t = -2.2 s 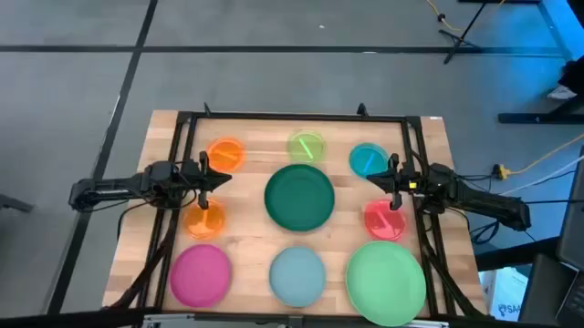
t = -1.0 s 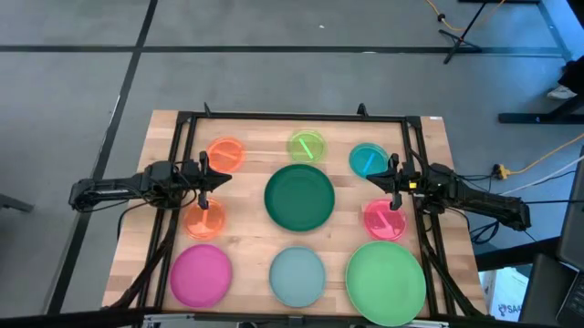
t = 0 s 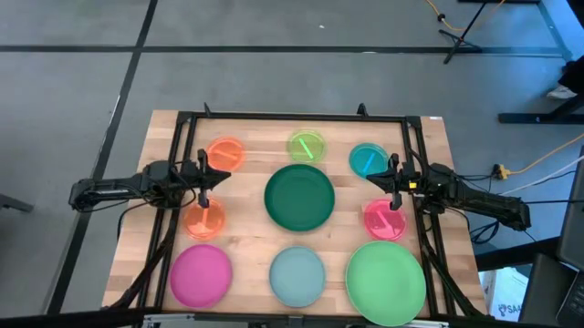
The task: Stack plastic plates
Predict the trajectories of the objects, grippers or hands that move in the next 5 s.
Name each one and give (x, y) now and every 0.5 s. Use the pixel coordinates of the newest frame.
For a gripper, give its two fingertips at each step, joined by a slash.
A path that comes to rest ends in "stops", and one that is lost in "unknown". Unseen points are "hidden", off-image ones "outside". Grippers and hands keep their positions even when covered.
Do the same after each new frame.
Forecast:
robot's left gripper: (231, 173)/(231, 174) (223, 164)/(223, 164) (237, 171)/(237, 172) (268, 182)/(268, 182) (313, 205)/(313, 206) (347, 238)/(347, 238) (356, 254)/(356, 254) (353, 257)/(353, 257) (349, 256)/(349, 256) (352, 248)/(353, 251) (353, 256)/(358, 264)
robot's right gripper: (367, 177)/(367, 177) (367, 177)/(367, 177) (367, 176)/(368, 176) (369, 175)/(369, 175) (370, 175)/(370, 174) (370, 179)/(370, 179) (374, 196)/(374, 196) (377, 202)/(377, 202) (374, 205)/(374, 204) stops

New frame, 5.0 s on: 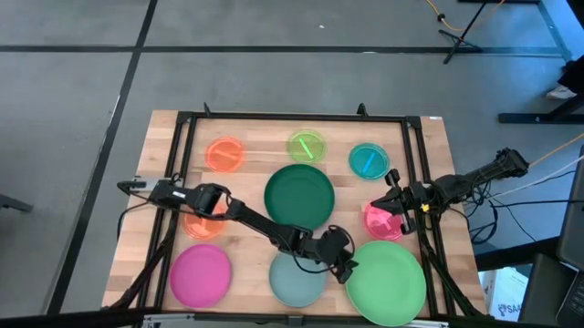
large light green plate: (386, 283) (383, 283) (375, 284) (370, 282) (369, 282) (369, 282) (363, 284) (362, 287) (354, 276) (337, 252) (323, 224)
gray-blue plate: (297, 276) (297, 276) (297, 276) (297, 276) (297, 276) (297, 276) (290, 274) (286, 273) stops
robot's left gripper: (353, 256)/(358, 264) (352, 253)/(356, 260) (354, 247)/(358, 255) (357, 238)/(361, 246) (346, 242)/(350, 250) (345, 243)/(349, 250) (346, 248)/(347, 249) (351, 245)/(351, 246) (346, 240)/(346, 240) (320, 211)/(320, 212) (309, 185)/(309, 185)

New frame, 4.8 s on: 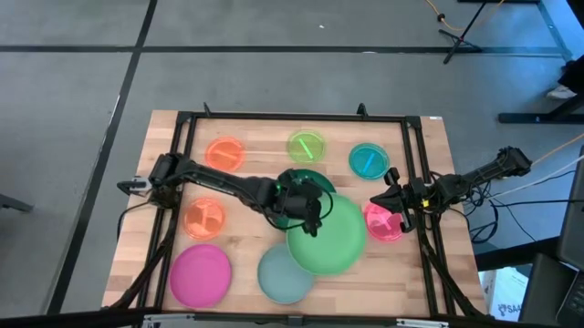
large light green plate: (327, 234) (318, 208) (308, 199) (304, 201) (301, 203) (301, 210) stops
robot's left gripper: (313, 195)/(314, 195) (304, 171)/(304, 172) (292, 163)/(292, 163) (287, 168)/(287, 168) (286, 170)/(286, 171) (285, 174)/(287, 179) (289, 200)/(289, 207) (287, 246)/(287, 253) (262, 281)/(264, 288) (221, 260)/(227, 271) (187, 243)/(195, 251)
robot's right gripper: (371, 201)/(371, 201) (373, 209)/(373, 208) (370, 211)/(370, 211) (361, 206)/(361, 205) (359, 202)/(359, 202) (356, 206)/(356, 206) (358, 213)/(358, 213) (360, 219)/(360, 219) (357, 218)/(357, 218) (354, 216)/(353, 210) (353, 211)/(352, 199)

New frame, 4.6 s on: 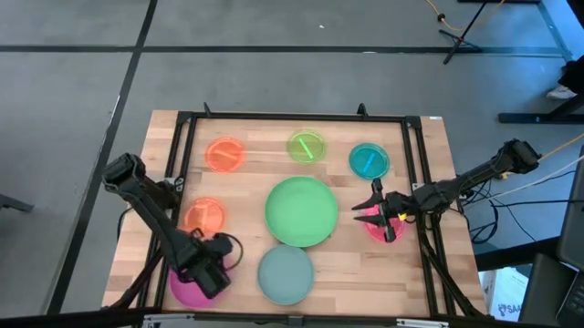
magenta plate: (201, 276) (201, 276) (201, 276) (204, 279) (211, 285) (231, 286) (259, 270) (285, 239) (303, 214) (299, 204) (300, 200)
robot's left gripper: (212, 256)/(218, 266) (184, 240)/(192, 248) (182, 246)/(189, 254) (188, 252)/(192, 258) (194, 260)/(195, 260) (213, 267)/(214, 268) (242, 251)/(242, 252) (261, 218)/(261, 219) (279, 199)/(280, 199) (279, 189)/(279, 190) (279, 185)/(280, 186)

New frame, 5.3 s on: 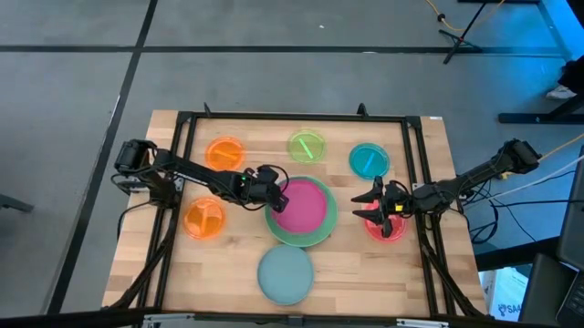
gray-blue plate: (286, 274) (286, 274) (286, 274) (286, 274) (286, 274) (286, 274) (281, 276) (277, 279) (287, 277) (302, 247) (306, 219)
robot's left gripper: (276, 185)/(280, 188) (282, 195)/(286, 201) (292, 212)/(295, 219) (278, 248)/(281, 254) (262, 253)/(266, 259) (263, 253)/(266, 259) (265, 253)/(266, 256) (266, 254)/(266, 255) (275, 251)/(275, 251) (293, 221)/(293, 221) (295, 197)/(295, 198)

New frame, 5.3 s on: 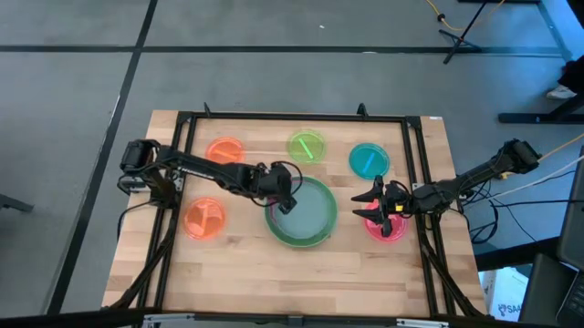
small translucent orange plate: (204, 219) (204, 219) (204, 219) (204, 219) (204, 219) (204, 218) (202, 216) (210, 212) (231, 206) (257, 204) (287, 206)
robot's left gripper: (287, 187)/(288, 188) (283, 188)/(283, 189) (277, 188)/(281, 193) (257, 213)/(261, 218) (229, 224)/(234, 230) (219, 227)/(224, 233) (213, 223)/(217, 228) (214, 225)/(215, 225) (233, 222)/(233, 222) (262, 221)/(262, 222) (287, 223)/(287, 224)

